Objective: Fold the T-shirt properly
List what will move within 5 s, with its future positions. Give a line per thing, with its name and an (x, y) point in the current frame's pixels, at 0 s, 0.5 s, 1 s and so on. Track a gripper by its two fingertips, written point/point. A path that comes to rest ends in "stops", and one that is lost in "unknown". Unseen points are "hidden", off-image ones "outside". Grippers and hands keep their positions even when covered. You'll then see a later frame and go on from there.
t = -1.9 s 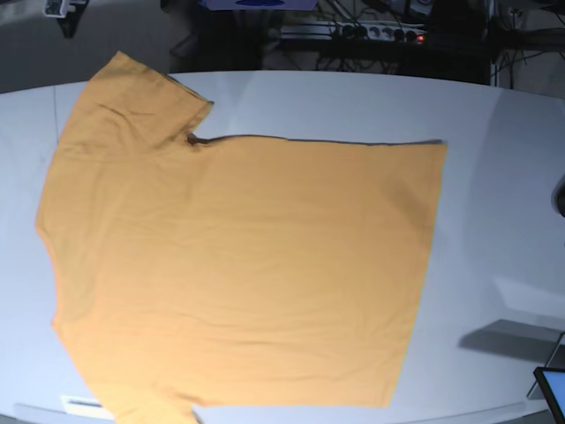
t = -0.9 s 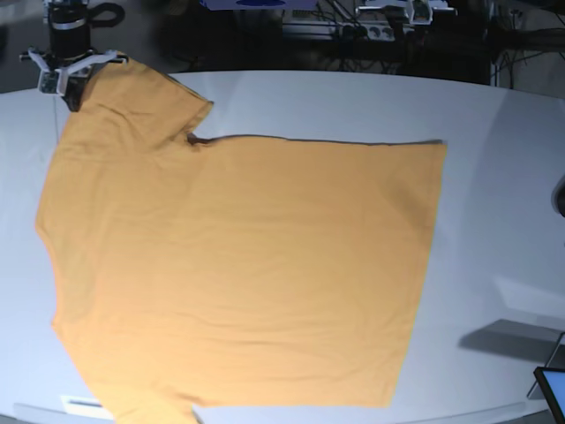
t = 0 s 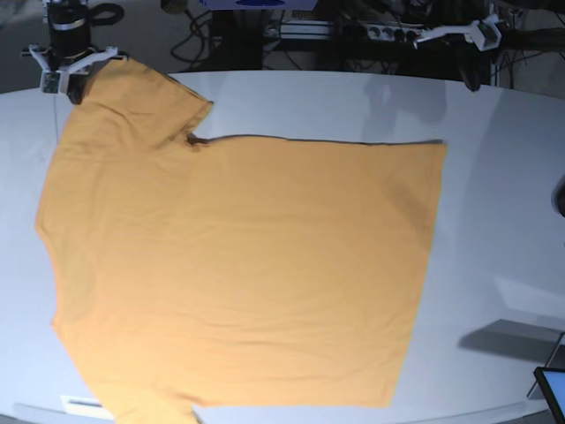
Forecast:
robot's left gripper: (473, 87)/(473, 87) (493, 98)/(473, 105) (507, 103)/(487, 107) (527, 67)/(514, 76) (524, 109)/(502, 110) (499, 130)/(478, 127) (480, 146)/(460, 145) (447, 144)/(429, 143) (456, 135)/(439, 134) (449, 148)/(433, 149) (428, 157)/(413, 158)
robot's right gripper: (79, 102)/(78, 102) (89, 111)/(73, 111) (61, 131)/(35, 133) (64, 128)/(40, 133) (70, 127)/(47, 133) (65, 123)/(41, 130) stops

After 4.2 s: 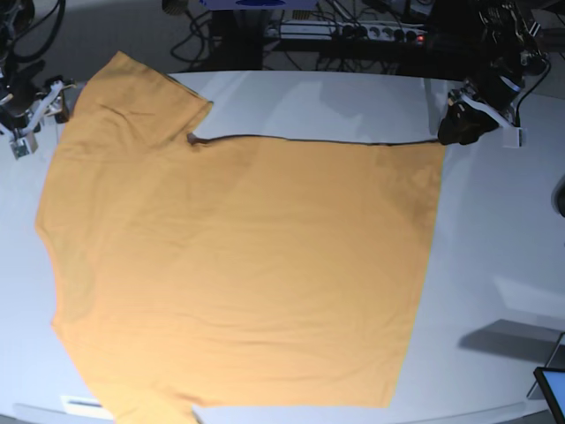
robot's left gripper: (456, 136)/(440, 136) (443, 152)/(428, 153) (412, 159)/(398, 159) (404, 152)/(403, 152) (404, 149)/(403, 149) (404, 149)/(403, 149) (404, 149)/(403, 149) (404, 149)/(403, 149) (404, 149)/(403, 149) (403, 149)/(403, 149) (404, 134)/(403, 134)
robot's right gripper: (63, 122)/(39, 129) (63, 121)/(39, 129) (69, 119)/(44, 126) (69, 119)/(45, 126) (75, 117)/(51, 122) (68, 115)/(45, 119) (77, 123)/(55, 127) (80, 137)/(63, 137) (102, 138)/(86, 140) (103, 135)/(102, 135) (96, 157)/(96, 157)

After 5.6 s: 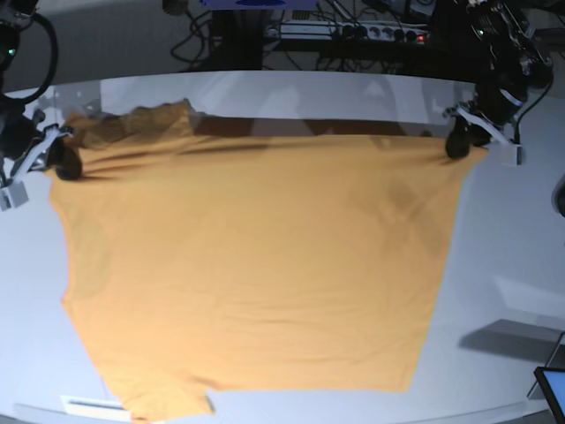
orange T-shirt: (245, 257) (252, 269) (260, 280) (260, 287) (260, 291) (260, 290) (260, 294) (261, 299) (262, 307) stops
robot's left gripper: (453, 154)/(452, 154) (464, 171)/(463, 171) (486, 206)/(486, 206) (500, 224)/(499, 224) (493, 219)/(492, 219) (491, 217)/(491, 217) (508, 244)/(507, 244) (508, 256)/(507, 256) (500, 277)/(499, 277) (468, 274)/(468, 274) (483, 282)/(483, 283)
robot's right gripper: (74, 177)/(73, 177) (105, 214)/(104, 214) (100, 211)/(99, 211) (108, 221)/(107, 221) (101, 222)/(100, 222) (90, 229)/(90, 230) (94, 228)/(94, 228) (111, 246)/(110, 247) (108, 268)/(108, 268) (127, 251)/(126, 252) (123, 276)/(123, 277)

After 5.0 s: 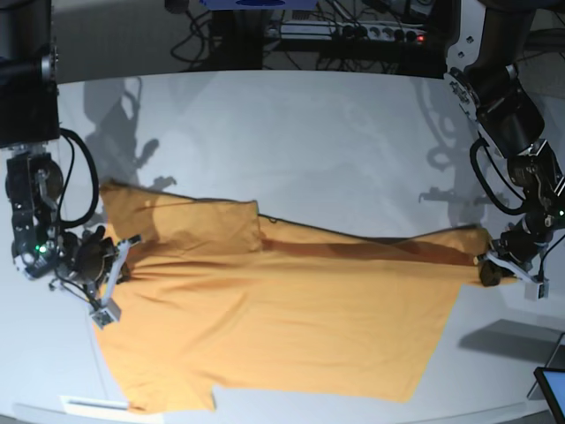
robot's left gripper: (483, 282)/(483, 283) (465, 292)/(465, 292) (440, 301)/(440, 302) (442, 302)/(439, 303) (469, 289)/(439, 290) (446, 297)/(405, 291) (448, 317)/(406, 310) (456, 330)/(411, 319) (444, 274)/(444, 274) (468, 192)/(467, 192) (468, 236)/(468, 236)
robot's right gripper: (123, 276)/(123, 277) (132, 266)/(131, 267) (126, 272)/(126, 272) (130, 271)/(124, 274) (143, 271)/(129, 278) (143, 278)/(129, 285) (133, 288)/(119, 294) (107, 307)/(91, 312) (89, 259)/(89, 259) (66, 247)/(66, 247) (71, 242)/(70, 242)

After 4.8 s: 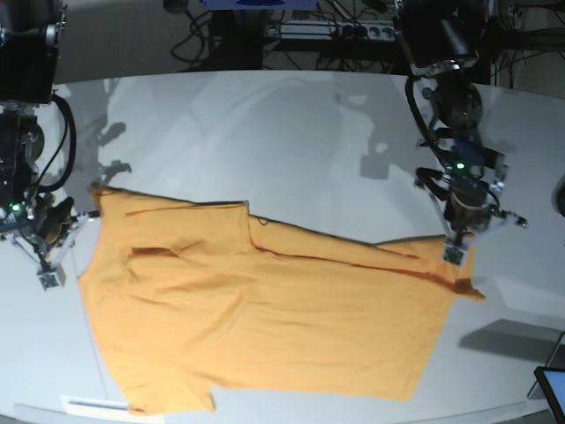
robot's left gripper: (464, 220)/(464, 220) (476, 236)/(476, 236) (508, 191)/(505, 192) (525, 179)/(499, 184) (518, 180)/(492, 185) (518, 179)/(492, 185) (519, 179)/(492, 184) (520, 185)/(494, 190) (520, 186)/(494, 192) (515, 185)/(489, 191) (488, 161)/(469, 172)
robot's right gripper: (70, 242)/(70, 242) (73, 226)/(73, 226) (68, 213)/(48, 214) (85, 189)/(47, 188) (88, 182)/(67, 169) (95, 200)/(89, 177) (94, 207)/(91, 181) (112, 220)/(110, 194) (133, 229)/(128, 204) (130, 217)/(130, 215) (131, 215)/(130, 214)

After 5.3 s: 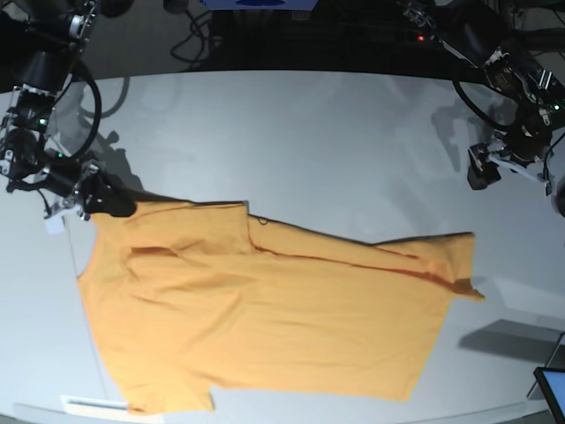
orange T-shirt: (261, 303) (261, 303) (261, 303) (261, 303) (261, 303) (268, 297) (283, 277) (279, 258) (281, 241) (276, 230) (273, 223)
robot's left gripper: (506, 173)/(469, 185) (500, 183)/(474, 202) (473, 224)/(453, 244) (458, 242)/(441, 263) (444, 254)/(432, 272) (437, 244)/(436, 245) (460, 192)/(459, 192) (457, 176)/(456, 177) (458, 148)/(457, 148) (458, 133)/(457, 133) (461, 136)/(455, 138)
robot's right gripper: (130, 213)/(130, 212) (130, 212)/(130, 211) (130, 211)/(129, 209) (130, 210)/(129, 209) (129, 210)/(129, 209) (128, 205)/(128, 204) (115, 198)/(115, 196) (101, 176)/(101, 175) (97, 150)/(97, 149) (92, 141)/(91, 140) (89, 146)/(87, 138)

